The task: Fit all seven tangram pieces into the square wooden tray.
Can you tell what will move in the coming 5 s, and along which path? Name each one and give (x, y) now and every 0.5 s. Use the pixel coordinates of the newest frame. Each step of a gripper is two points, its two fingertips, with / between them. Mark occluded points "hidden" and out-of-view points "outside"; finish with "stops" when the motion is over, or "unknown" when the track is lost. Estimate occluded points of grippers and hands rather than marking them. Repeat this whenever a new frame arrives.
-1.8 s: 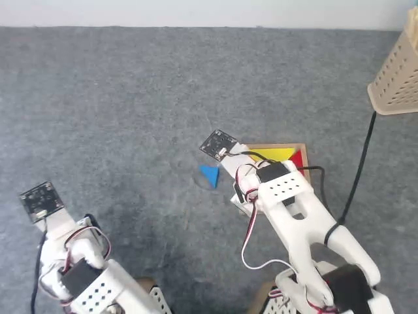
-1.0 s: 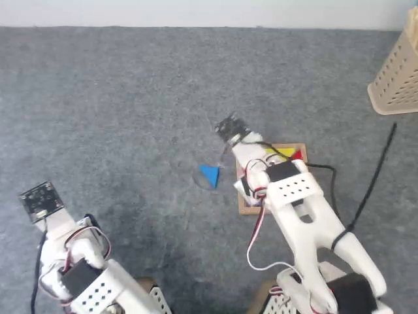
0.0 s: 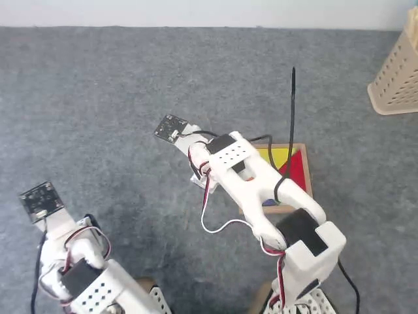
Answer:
small blue triangle: hidden hidden hidden hidden (209, 180) (209, 180) (207, 181) (207, 181) hidden (193, 183) (194, 182)
right gripper: (206, 182)/(221, 167) (206, 183)/(221, 169) (210, 185)/(219, 173) (211, 184)/(219, 173) (212, 183)/(219, 173) (211, 188)/(219, 173) (210, 188)/(217, 174) (210, 187)/(217, 174) (206, 194)/(212, 178) (203, 193)/(208, 179) (201, 189)/(206, 176)

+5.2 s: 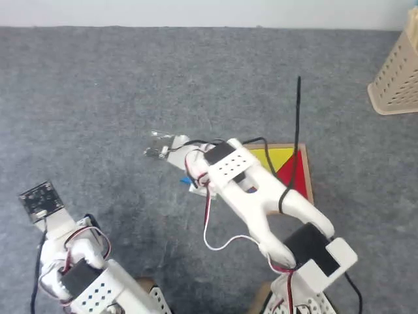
small blue triangle: (194, 181) hidden (208, 201) (213, 208) hidden hidden hidden hidden hidden hidden hidden
right gripper: (200, 187)/(206, 173) (191, 195)/(197, 178) (194, 196)/(199, 183) (202, 201)/(209, 188) (200, 208)/(213, 198) (199, 213)/(216, 205) (200, 215)/(217, 207) (197, 211)/(212, 205) (199, 209)/(210, 203) (204, 207)/(215, 201) (203, 213)/(216, 204)

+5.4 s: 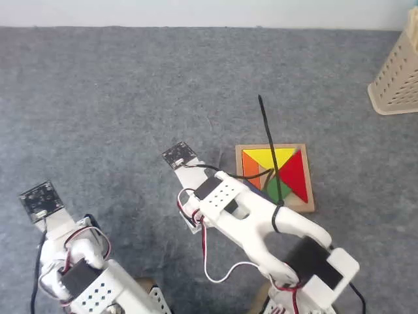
right gripper: (202, 218)/(217, 207) (203, 215)/(214, 207) (211, 197)/(221, 192) (206, 206)/(218, 198) (201, 215)/(215, 205) (198, 220)/(211, 209) (196, 220)/(206, 211) (187, 222)/(199, 209) (195, 226)/(208, 213) (209, 211)/(219, 202) (227, 193)/(238, 187)

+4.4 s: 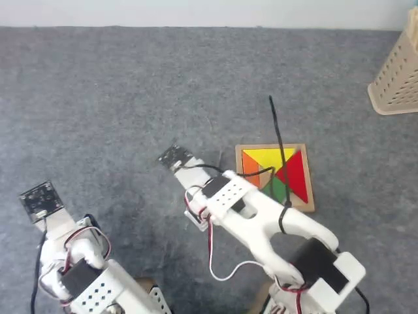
small blue triangle: hidden hidden (232, 184) hidden hidden hidden hidden hidden hidden (235, 183) (281, 195)
right gripper: (205, 215)/(215, 205) (223, 197)/(234, 190) (235, 185)/(246, 179) (221, 196)/(232, 185) (219, 199)/(230, 187) (214, 194)/(225, 181) (199, 187)/(212, 176) (194, 189)/(209, 179) (208, 190)/(223, 182) (227, 184)/(238, 175) (280, 196)/(283, 184)

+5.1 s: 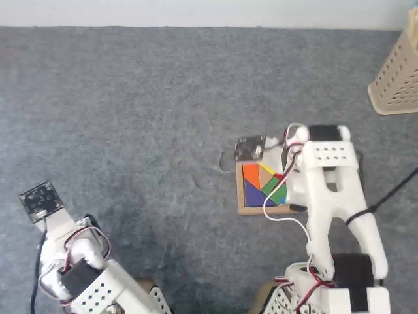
right gripper: (291, 200)/(293, 186) (291, 203)/(293, 189) (291, 204)/(292, 190) (291, 204)/(292, 189) (291, 202)/(294, 189) (292, 201)/(296, 188) (293, 203)/(297, 192) (289, 195)/(297, 186) (294, 203)/(303, 199) (301, 212)/(310, 209) (309, 222)/(318, 220)

